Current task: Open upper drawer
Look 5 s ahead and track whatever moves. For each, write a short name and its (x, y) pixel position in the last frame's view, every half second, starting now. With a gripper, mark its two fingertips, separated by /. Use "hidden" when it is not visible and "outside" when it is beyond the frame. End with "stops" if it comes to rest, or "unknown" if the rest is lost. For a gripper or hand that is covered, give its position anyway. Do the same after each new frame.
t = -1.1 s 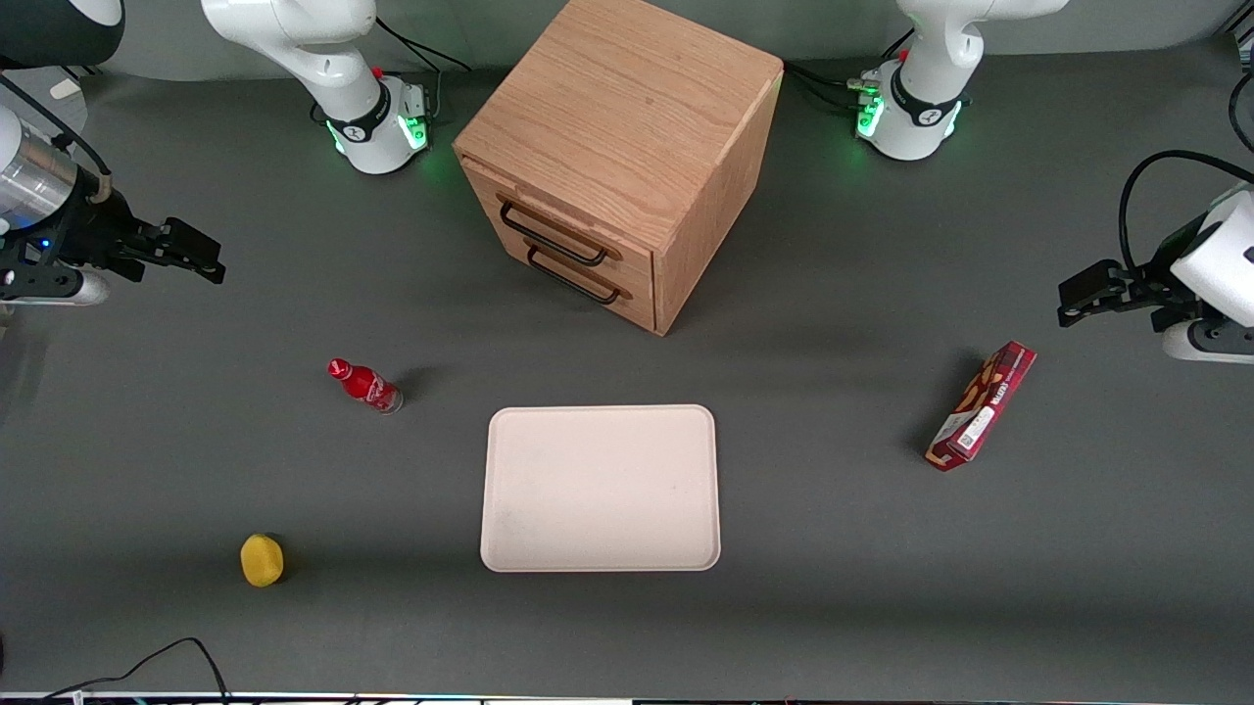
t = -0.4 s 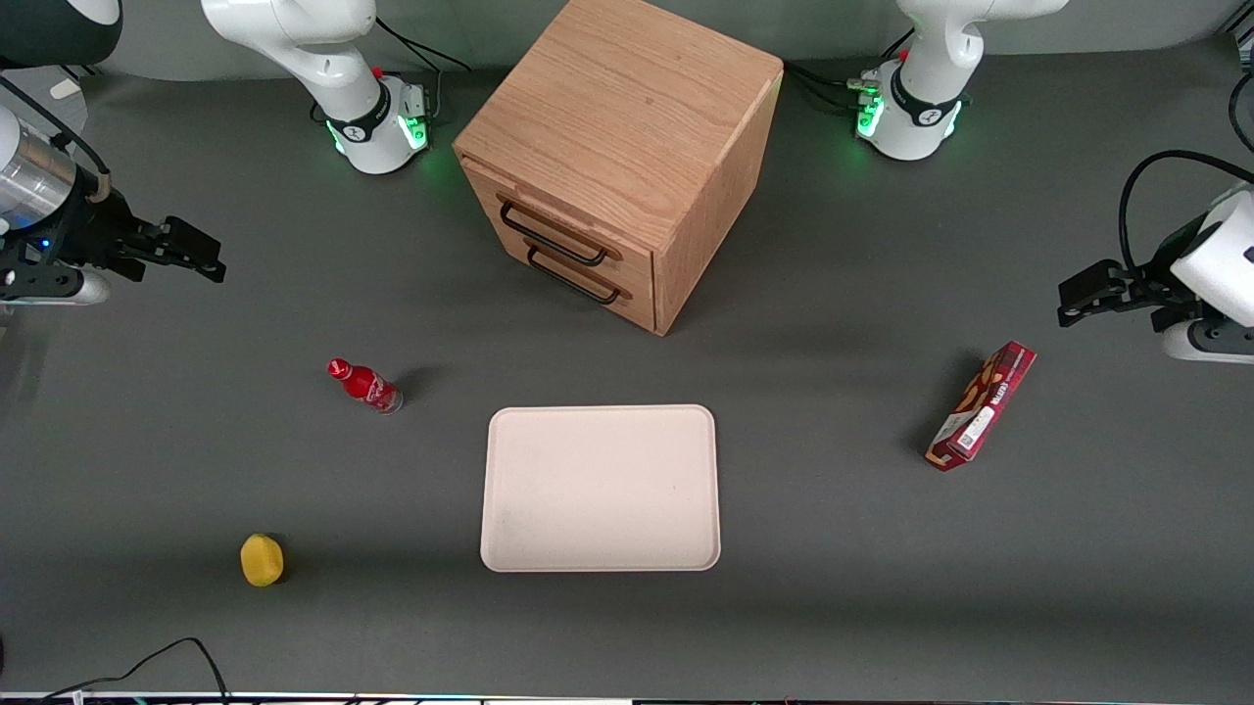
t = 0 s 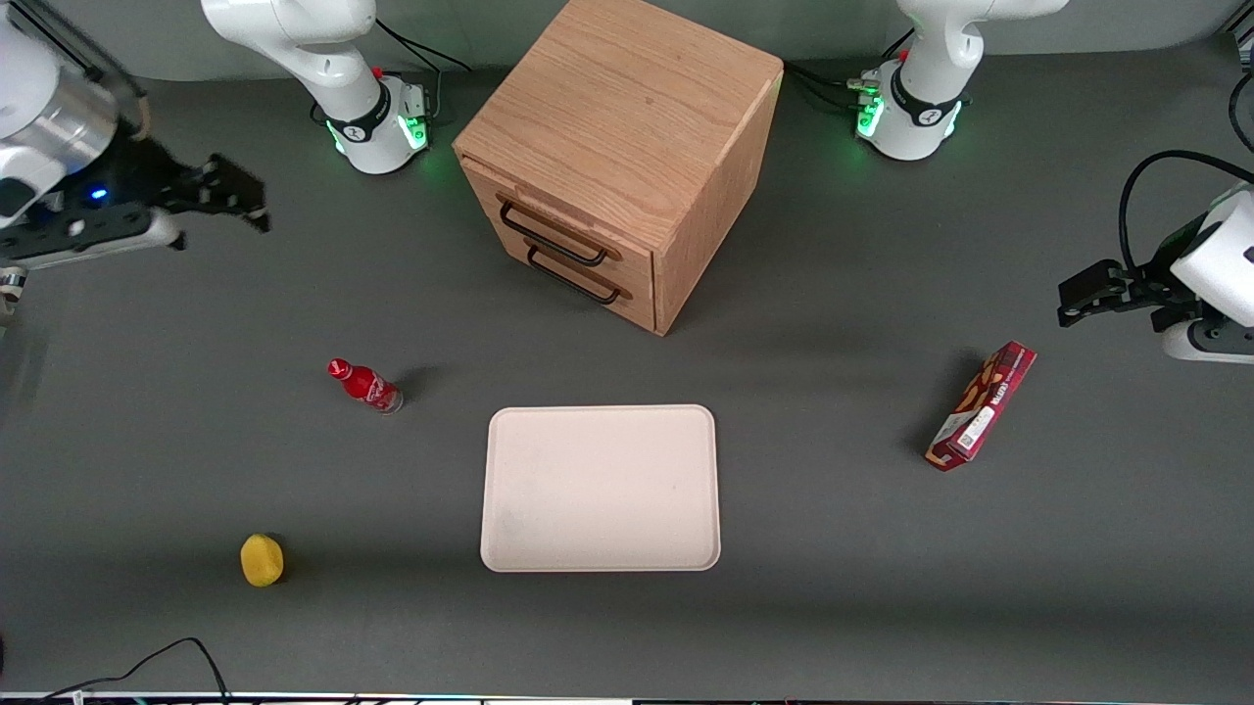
wooden upper drawer: (604, 172) (604, 172) (604, 172) (604, 172) (604, 172) (604, 172) (604, 172) (595, 184) (584, 200) (570, 220) (556, 240)
gripper: (188, 243)/(265, 226) (360, 205)/(421, 156) (446, 239)/(486, 180) (494, 269)/(528, 214) (513, 273)/(546, 222) (517, 276)/(550, 227) (522, 284)/(555, 236) (516, 295)/(547, 246) (504, 324)/(535, 276) (484, 349)/(515, 300) (469, 367)/(500, 317)

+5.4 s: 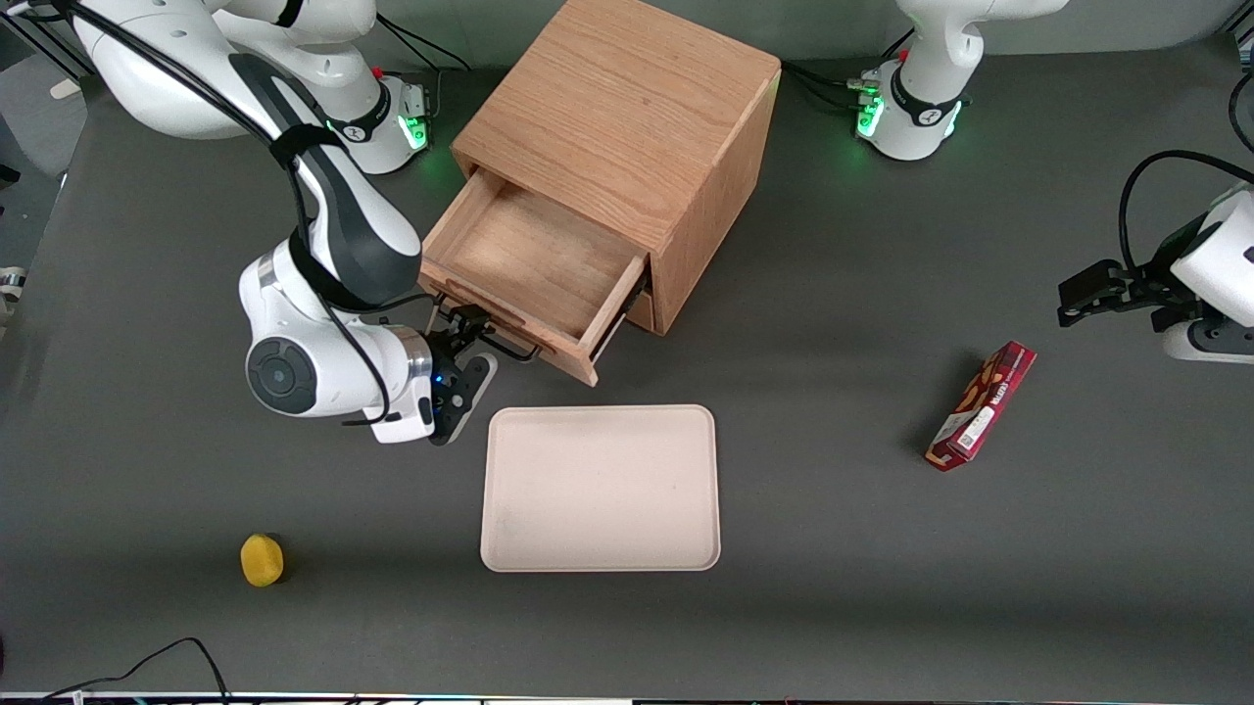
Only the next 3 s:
wooden upper drawer: (547, 255) (534, 271) (522, 288) stops
gripper: (460, 381)/(490, 330) (443, 394)/(472, 342) (415, 415)/(442, 363) (398, 410)/(426, 354) (326, 354)/(384, 307) (277, 258)/(353, 255) (212, 279)/(283, 282)

